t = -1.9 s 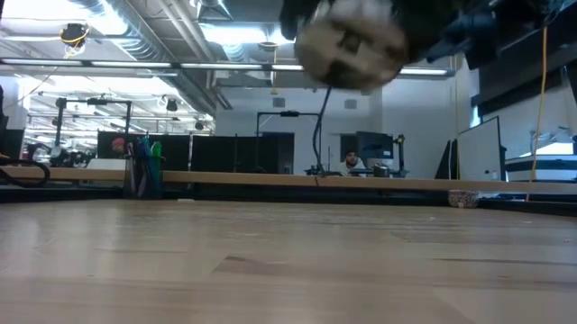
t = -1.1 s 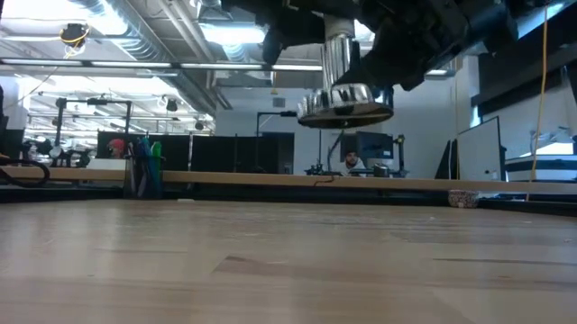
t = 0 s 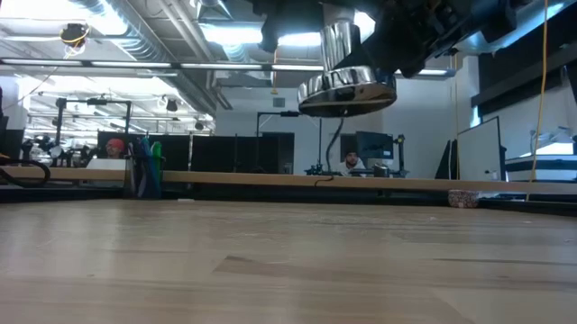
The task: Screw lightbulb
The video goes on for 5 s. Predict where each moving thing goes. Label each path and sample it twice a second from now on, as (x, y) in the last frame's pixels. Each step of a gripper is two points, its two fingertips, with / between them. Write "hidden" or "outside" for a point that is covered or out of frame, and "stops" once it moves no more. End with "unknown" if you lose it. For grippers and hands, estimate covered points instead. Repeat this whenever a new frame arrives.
chrome lamp base: (346, 73) (370, 31) (363, 47) (354, 97) (345, 147) (337, 187) stops
white lightbulb: (338, 9) hidden hidden hidden hidden (343, 80) (343, 65) (343, 49) (343, 40) (343, 35) (348, 21)
robot's left gripper: (351, 42)/(360, 25) outside (378, 16)/outside (352, 106)/(356, 96) (354, 122)/(359, 114) (354, 122)/(359, 114) (357, 116)/(362, 106) (355, 78)/(361, 65) (354, 81)/(361, 66) (355, 79)/(363, 60) (333, 75)/(344, 46)
robot's right gripper: (328, 65)/(322, 80) outside/(335, 15) (353, 33)/(331, 52) (330, 157)/(321, 159) (337, 191)/(326, 191) (394, 120)/(371, 133) (397, 59)/(376, 87) (366, 72)/(353, 103) (330, 31)/(322, 71) (324, 30)/(318, 56) (335, 5)/(330, 25)

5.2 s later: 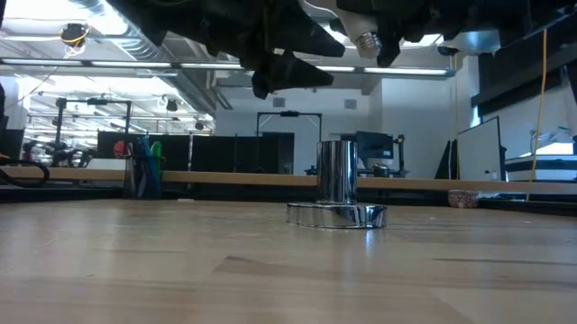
chrome lamp base: (337, 187) (337, 187) (337, 187) (337, 187) (340, 187) (356, 188) (362, 188) (360, 127) (355, 65) (357, 49) (355, 51)
white lightbulb: (352, 14) (356, 22) (351, 24) (352, 23) (355, 20) (354, 20) (354, 20) (358, 17) (363, 3) hidden hidden
robot's left gripper: (332, 79)/(342, 51) (324, 47)/(332, 14) (327, 42)/(336, 9) (315, 55)/(324, 26) (297, 160)/(306, 144) (342, 177)/(357, 167) (359, 188)/(376, 183) (364, 131)/(373, 122) (357, 65)/(360, 46) (363, 39)/(362, 13) (364, 29)/(363, 1)
robot's right gripper: (336, 5)/(331, 24) (338, 21)/(332, 39) (327, 36)/(322, 53) (333, 30)/(327, 48) (341, 21)/(334, 39) (339, 24)/(333, 39) (338, 25)/(332, 40) (342, 13)/(336, 30) outside outside outside

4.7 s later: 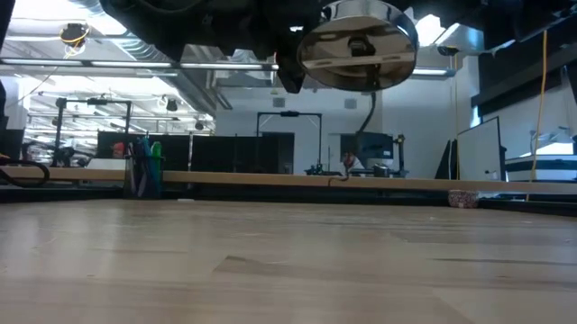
chrome lamp base: (358, 43) (353, 57) (348, 70) (347, 69) (358, 9) (355, 15) (345, 5) (345, 6) (345, 38) (344, 90) (343, 164)
white lightbulb: hidden hidden hidden (348, 11) hidden hidden hidden hidden hidden hidden (348, 71)
robot's left gripper: (365, 27)/outside (358, 53)/(359, 30) (345, 86)/(348, 70) (352, 65)/(352, 43) outside outside outside outside (347, 4)/outside (360, 109)/(361, 93) (345, 179)/(349, 166)
robot's right gripper: outside outside outside outside outside outside outside outside outside (350, 37)/(336, 54) (338, 93)/(326, 104)

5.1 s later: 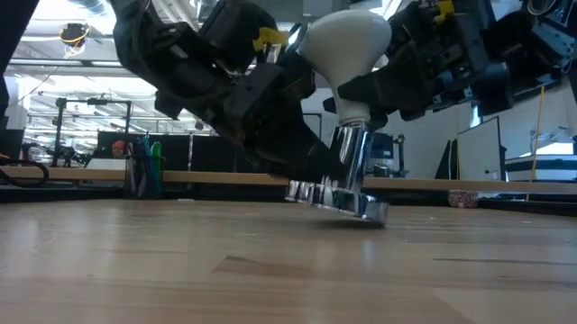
chrome lamp base: (343, 178) (332, 187) (334, 187) (334, 187) (334, 187) (333, 187) (332, 187) (330, 187) stops
white lightbulb: (348, 71) (345, 53) (335, 67) (336, 75) (336, 83) (336, 86) (336, 86) (336, 85) (333, 85) (330, 85) (328, 86)
robot's left gripper: (342, 178)/(347, 163) (324, 182)/(328, 166) (319, 208)/(325, 201) (319, 210)/(324, 204) (319, 211)/(322, 205) (319, 211)/(323, 204) (318, 211)/(324, 205) (319, 211)/(325, 203) (303, 194)/(311, 184) (285, 209)/(289, 204) (279, 218)/(284, 217)
robot's right gripper: (337, 90)/(325, 102) (331, 72)/(320, 85) (321, 89)/(311, 100) (324, 97)/(310, 105) (331, 108)/(313, 116) (325, 126)/(309, 135) (319, 145)/(307, 150) (314, 154)/(306, 160) (317, 155)/(308, 161) (318, 156)/(308, 162) (316, 151)/(307, 158)

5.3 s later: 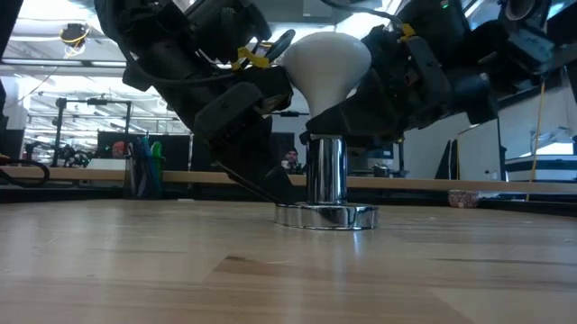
robot's right gripper: (310, 158)/(307, 164) (309, 151)/(308, 156) (312, 135)/(306, 145) (322, 135)/(315, 144) (352, 118)/(340, 129) (362, 97)/(347, 115) (363, 114)/(335, 129) (336, 105)/(308, 118) (321, 123)/(308, 129) (311, 141)/(310, 143) (314, 146)/(314, 148)

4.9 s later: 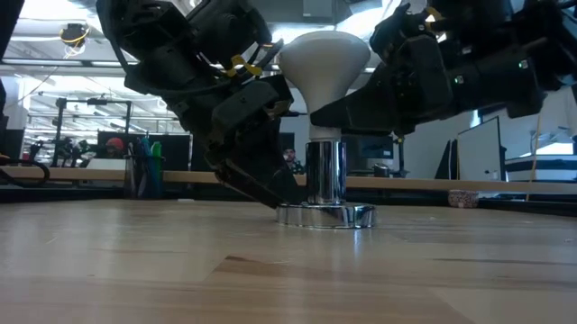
chrome lamp base: (325, 187) (328, 187) (331, 187) (334, 187) (333, 187) (332, 187) (332, 187) (334, 187) (336, 187) stops
white lightbulb: (325, 87) (328, 87) (332, 86) (336, 86) (328, 84) (327, 87) (331, 89) (335, 88) (339, 87) stops
robot's left gripper: (281, 221)/(293, 216) (283, 220)/(294, 214) (287, 217)/(298, 211) (289, 216)/(299, 210) stops
robot's right gripper: (312, 142)/(313, 145) (352, 114)/(339, 125) (353, 119)/(329, 134) (342, 101)/(311, 117) (330, 123)/(317, 130) (318, 143)/(316, 145) (321, 143)/(322, 144) (368, 121)/(350, 127) (368, 127)/(351, 137) (343, 116)/(311, 130) (331, 126)/(315, 133)

